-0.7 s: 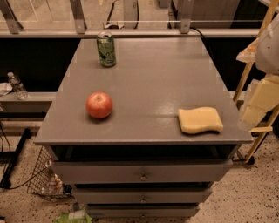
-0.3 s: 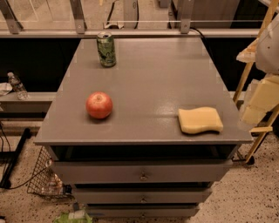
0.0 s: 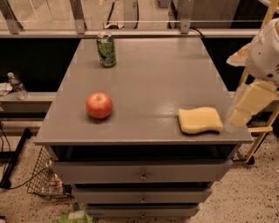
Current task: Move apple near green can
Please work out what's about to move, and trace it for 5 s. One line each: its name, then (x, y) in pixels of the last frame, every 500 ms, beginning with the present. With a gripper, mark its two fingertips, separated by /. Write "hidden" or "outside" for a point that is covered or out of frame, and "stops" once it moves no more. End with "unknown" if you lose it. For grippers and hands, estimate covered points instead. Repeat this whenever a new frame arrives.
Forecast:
robot gripper: (229, 128)/(228, 61) (208, 130)/(210, 68) (185, 129)/(193, 70) (158, 124)/(171, 66) (126, 122)/(143, 66) (115, 124)/(133, 71) (107, 123)/(125, 74) (98, 125)/(116, 77) (92, 127)/(109, 80) (91, 126)/(105, 85) (94, 120)/(103, 90)

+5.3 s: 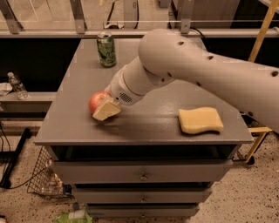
red apple: (102, 105) (118, 95) (143, 80) (141, 73) (139, 61) (132, 52) (128, 50) (130, 54) (129, 58) stops
robot gripper: (96, 117)/(102, 94) (112, 107)/(120, 85) (136, 91)/(145, 72) (134, 84)/(143, 64) (132, 72)/(141, 52) (126, 62)/(134, 45) (122, 58)/(130, 42) (123, 62)/(131, 46) (122, 65)/(130, 50) (122, 65)/(130, 50) (122, 66)/(132, 49)

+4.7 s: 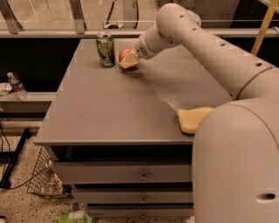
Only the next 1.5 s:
robot gripper: (122, 65)/(130, 50) (123, 66)/(134, 48) (124, 68)/(137, 46) (124, 68)/(139, 44)

